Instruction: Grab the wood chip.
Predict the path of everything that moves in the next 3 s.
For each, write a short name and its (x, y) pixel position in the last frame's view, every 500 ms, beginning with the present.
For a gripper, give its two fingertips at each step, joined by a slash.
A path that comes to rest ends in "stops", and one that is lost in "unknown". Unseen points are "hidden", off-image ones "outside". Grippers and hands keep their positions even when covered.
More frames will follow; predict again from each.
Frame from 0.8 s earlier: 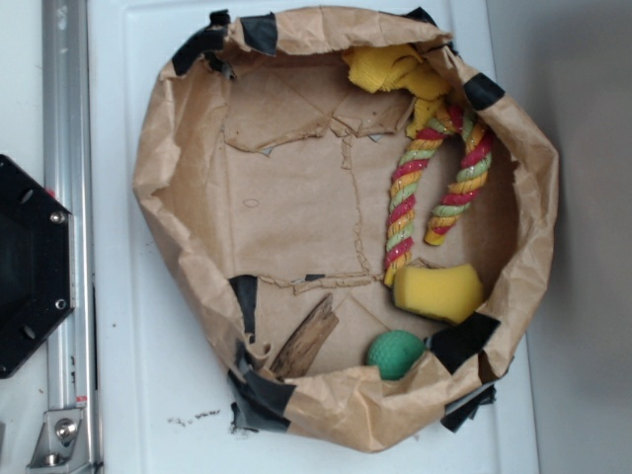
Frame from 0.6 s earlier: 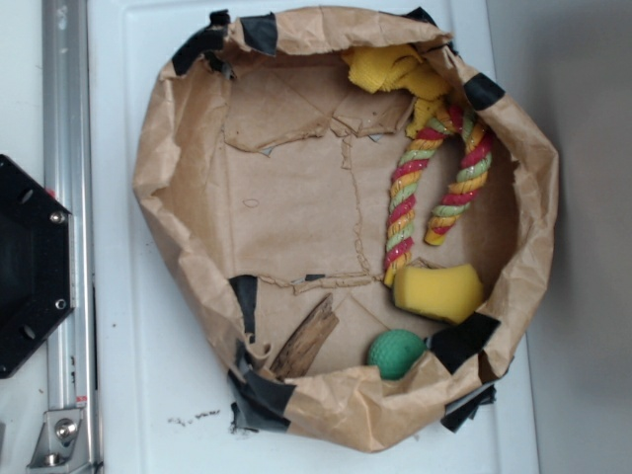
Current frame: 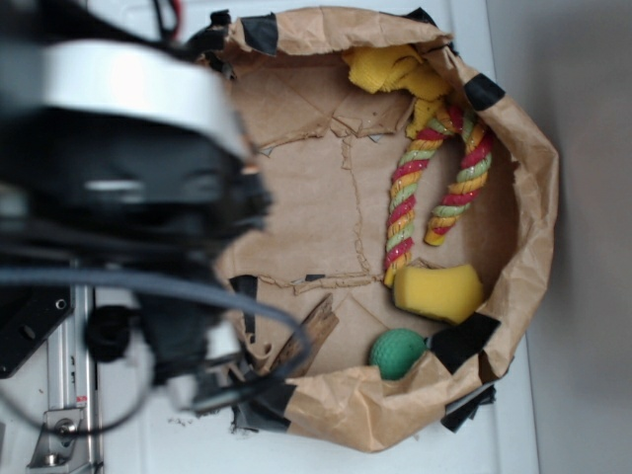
green dimpled ball: (397, 355) (397, 356) (398, 357) (397, 360) (382, 363) (367, 363) (380, 361)
black robot gripper: (183, 163)/(178, 262) (316, 178)/(301, 261) (315, 227)/(298, 305) (314, 278)/(296, 346) (300, 313)/(285, 354) (276, 284)/(267, 311) (289, 188)/(279, 217)

